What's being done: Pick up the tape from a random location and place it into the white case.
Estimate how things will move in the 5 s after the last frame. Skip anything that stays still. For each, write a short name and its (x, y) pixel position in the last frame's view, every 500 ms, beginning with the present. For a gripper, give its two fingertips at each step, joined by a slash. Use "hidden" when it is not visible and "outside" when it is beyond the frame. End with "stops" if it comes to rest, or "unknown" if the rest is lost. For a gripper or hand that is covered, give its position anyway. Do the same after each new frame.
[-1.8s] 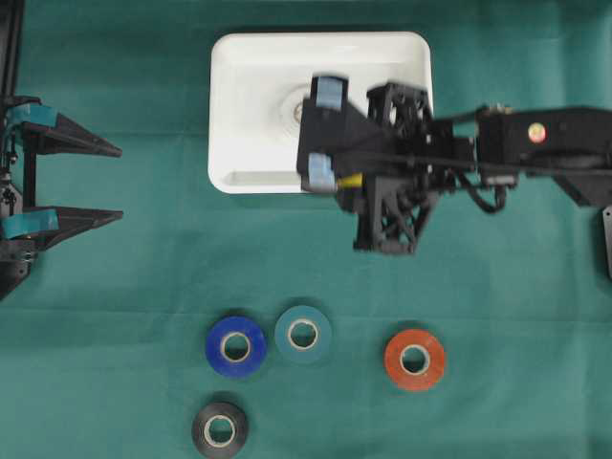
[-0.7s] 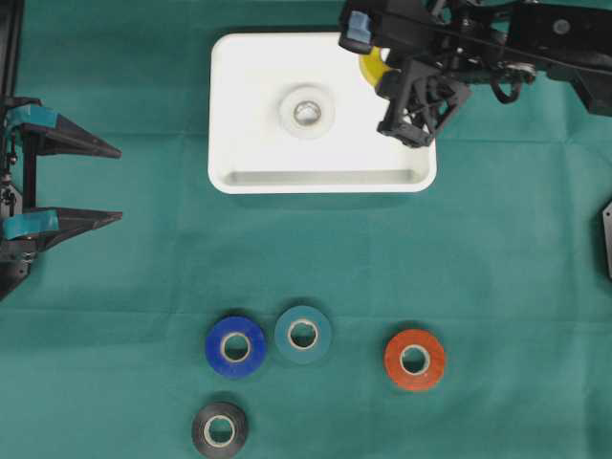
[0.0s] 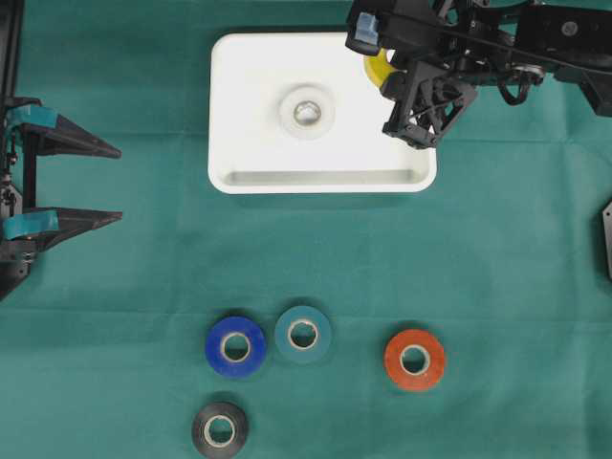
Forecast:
yellow tape roll: (395, 61) (394, 64) (392, 67) (383, 96) (374, 124) (374, 126) stops
right gripper: (393, 66)/(386, 90) (392, 69)/(385, 92) (390, 72)/(384, 95) (381, 100)/(375, 122) (373, 124)/(367, 148) (377, 112)/(368, 149) (381, 100)/(369, 151) (398, 76)/(381, 129) (374, 122)/(365, 182) (380, 159)/(376, 221) (395, 191)/(393, 253)

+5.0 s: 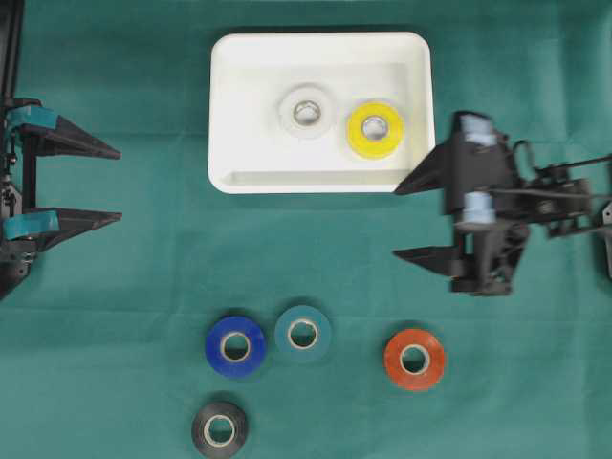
left gripper: (120, 155)/(121, 216) (120, 155)/(121, 216) (120, 156)/(121, 217) (120, 157)/(121, 217) (120, 158)/(121, 218) (120, 212)/(107, 274) (112, 266)/(84, 331) (103, 294)/(68, 358) (107, 298)/(73, 362) (149, 337)/(115, 401) (193, 377)/(159, 441)
right gripper: (395, 191)/(393, 253) (454, 189)/(456, 249) (482, 197)/(486, 254) (488, 208)/(494, 262) (488, 208)/(494, 262) (487, 206)/(493, 260) stops

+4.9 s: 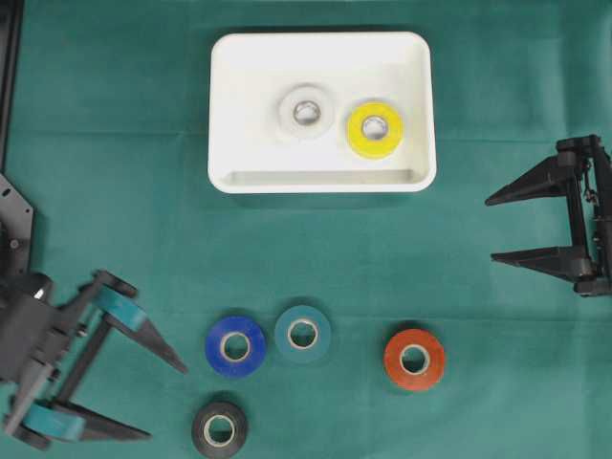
left gripper: (186, 371)/(151, 436) (219, 399)/(189, 457) (229, 411)/(206, 457) (230, 413)/(208, 457) (230, 413)/(208, 457) (230, 413)/(208, 457) (232, 412)/(210, 457) (232, 412)/(211, 457) (231, 411)/(211, 457) (229, 415)/(212, 455) (225, 421)/(212, 452)

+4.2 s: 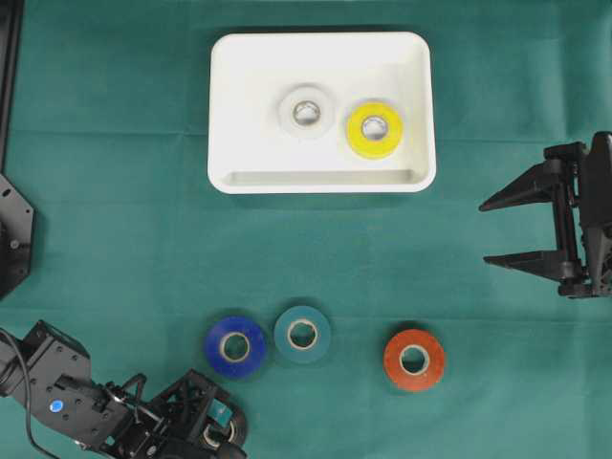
black tape roll: (220, 430) (219, 430) (218, 429) (211, 430) (194, 434) (184, 436) (178, 436) (171, 436) (171, 436) (199, 333) (221, 210)
left gripper: (231, 411)/(211, 457) (227, 417)/(212, 454) (223, 423)/(212, 451) (213, 429)/(204, 452) (192, 436)/(182, 457) (179, 440)/(169, 457) (172, 442)/(161, 457) (165, 444)/(153, 457) (164, 444)/(153, 457) (195, 340)/(187, 364) (220, 215)/(216, 239)

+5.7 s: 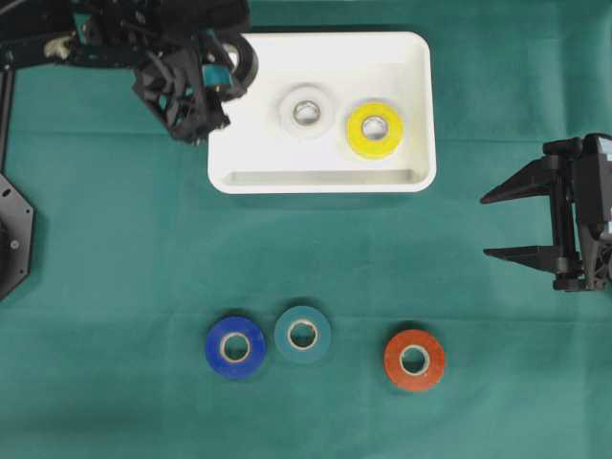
black tape roll: (229, 61) (225, 42) (221, 41) (219, 44) (220, 47) (229, 63) (240, 82) (245, 92) (249, 96) (255, 103) (257, 106)
left gripper: (231, 62)/(236, 85) (227, 44)/(235, 66) (224, 45)/(231, 66) (222, 47)/(230, 68) (223, 51)/(229, 72) (232, 66)/(238, 87) (244, 85)/(249, 104) (250, 93)/(255, 112) (250, 90)/(257, 116) (249, 80)/(260, 122) (246, 63)/(261, 112)

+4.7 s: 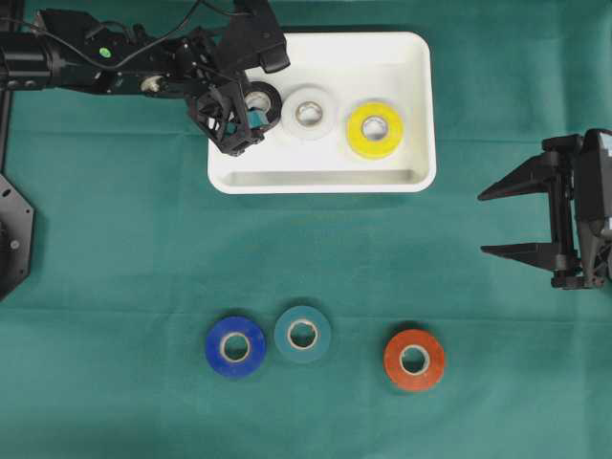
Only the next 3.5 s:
left gripper: (249, 77)/(261, 124) (244, 56)/(261, 104) (239, 50)/(258, 100) (258, 128)/(267, 183) (256, 170)/(258, 230) (207, 154)/(209, 219) (156, 145)/(155, 212) (136, 145)/(134, 212)
right gripper: (477, 198)/(480, 249) (479, 196)/(482, 248) (479, 195)/(481, 246) (478, 194)/(480, 245) (477, 190)/(479, 242) (479, 181)/(481, 235) (488, 171)/(490, 228) (493, 166)/(495, 225)

